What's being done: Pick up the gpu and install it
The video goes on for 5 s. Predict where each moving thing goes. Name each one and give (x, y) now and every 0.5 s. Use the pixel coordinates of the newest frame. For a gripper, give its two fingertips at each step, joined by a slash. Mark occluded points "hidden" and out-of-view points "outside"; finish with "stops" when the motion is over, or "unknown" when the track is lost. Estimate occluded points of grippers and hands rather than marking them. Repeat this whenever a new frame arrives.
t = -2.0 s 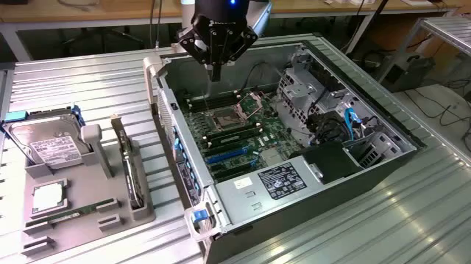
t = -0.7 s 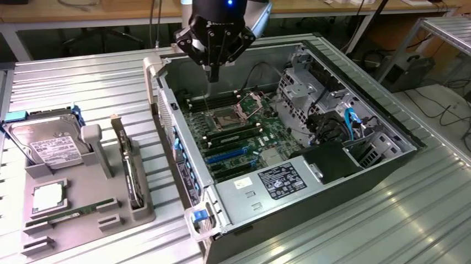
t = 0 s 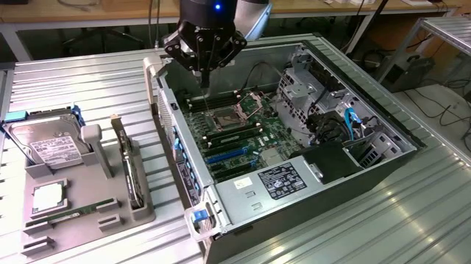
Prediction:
black two-finger gripper: (202, 87)/(208, 87) (190, 95)/(195, 94) (178, 103)/(183, 102) (165, 111)/(171, 111) (153, 120)/(159, 118) (142, 127)/(149, 126) (134, 132)/(141, 130) (126, 137)/(133, 135) (119, 142)/(125, 140) (114, 144)/(121, 143) (113, 144)/(122, 143)

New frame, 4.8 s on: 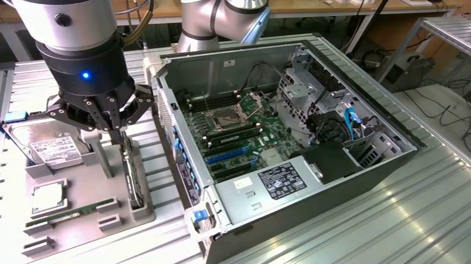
black two-finger gripper: (114, 144)/(121, 143) (112, 144)/(123, 142) (107, 145)/(128, 141) (106, 147)/(131, 142) (107, 151)/(132, 146) (109, 155)/(133, 150) (110, 158)/(133, 153) (111, 161)/(134, 156) (112, 164)/(134, 159) (112, 167)/(134, 162) (113, 169)/(134, 164)

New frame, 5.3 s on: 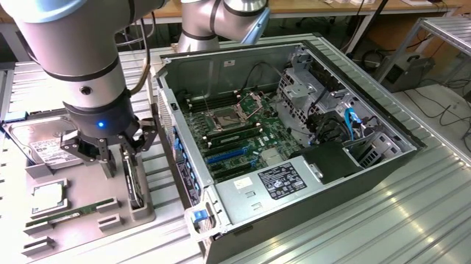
black two-finger gripper: (113, 170)/(135, 165) (115, 173)/(135, 168) (115, 175)/(136, 169) (116, 176)/(137, 171) (118, 176)/(136, 171) (120, 176)/(134, 172) (122, 175)/(133, 173) (124, 175)/(132, 173) (124, 175)/(132, 172) (124, 174)/(132, 172) (123, 170)/(132, 167)

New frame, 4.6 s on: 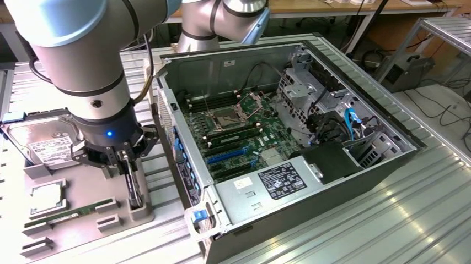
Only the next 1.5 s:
graphics card: (127, 164) (126, 160) (125, 155) (124, 151)
black two-finger gripper: (124, 174)/(132, 172) (123, 169)/(131, 166) (122, 163)/(130, 161) (121, 159)/(130, 156)

